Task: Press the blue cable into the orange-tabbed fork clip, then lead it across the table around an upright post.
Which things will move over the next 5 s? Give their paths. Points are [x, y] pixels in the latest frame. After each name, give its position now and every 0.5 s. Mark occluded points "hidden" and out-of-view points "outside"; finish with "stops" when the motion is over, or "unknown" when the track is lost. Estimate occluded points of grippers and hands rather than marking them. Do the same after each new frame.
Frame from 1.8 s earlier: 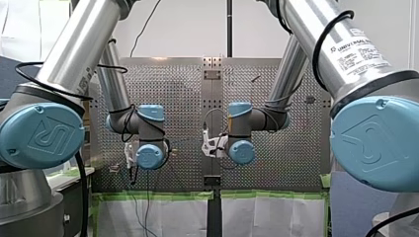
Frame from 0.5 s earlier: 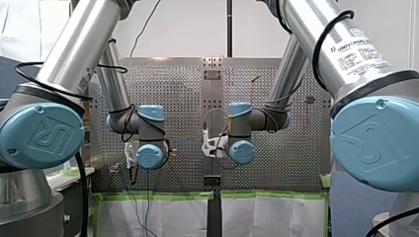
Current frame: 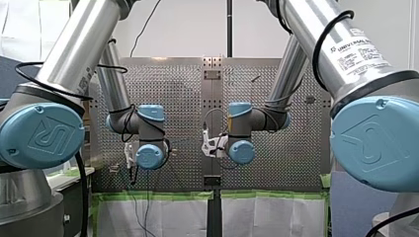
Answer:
robot's left gripper: [165, 145] [165, 145] [165, 145] [165, 145] [165, 145] [165, 145] [165, 145] [162, 159] [162, 161] [162, 173] [159, 173]
robot's right gripper: [225, 140] [225, 140] [225, 140] [225, 140] [225, 140] [225, 144] [226, 152] [226, 152] [226, 149] [225, 131] [225, 123]

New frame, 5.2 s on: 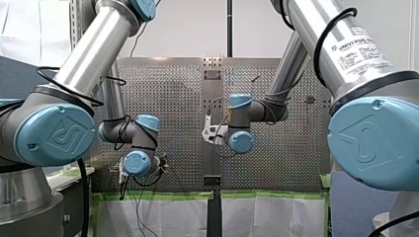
blue cable: [157, 164] [156, 166] [155, 177] [153, 190] [154, 192] [156, 191] [157, 186] [156, 180] [156, 176] [156, 173] [156, 172]
robot's left gripper: [160, 167] [158, 163] [147, 177] [138, 197] [140, 197] [146, 193] [146, 188] [146, 177] [146, 172] [147, 171] [147, 167]
robot's right gripper: [224, 129] [225, 144] [229, 154] [229, 167] [234, 180] [238, 178] [238, 178] [238, 186] [237, 184] [235, 179] [235, 178]

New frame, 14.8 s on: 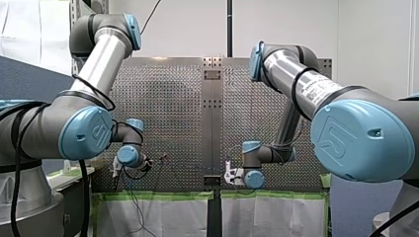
robot's left gripper: [148, 166] [149, 163] [150, 161] [151, 160] [149, 160] [150, 162] [151, 163] [150, 167] [149, 169] [149, 161] [147, 157]
robot's right gripper: [244, 173] [244, 173] [247, 173] [251, 171] [253, 168] [254, 163] stops

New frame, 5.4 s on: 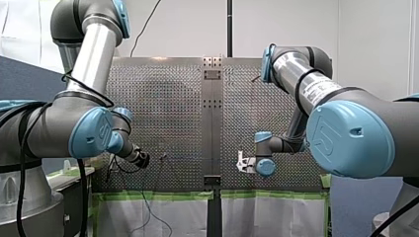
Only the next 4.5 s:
robot's left gripper: [148, 163] [149, 165] [149, 164] [153, 160] [153, 151] [156, 166] [155, 159] stops

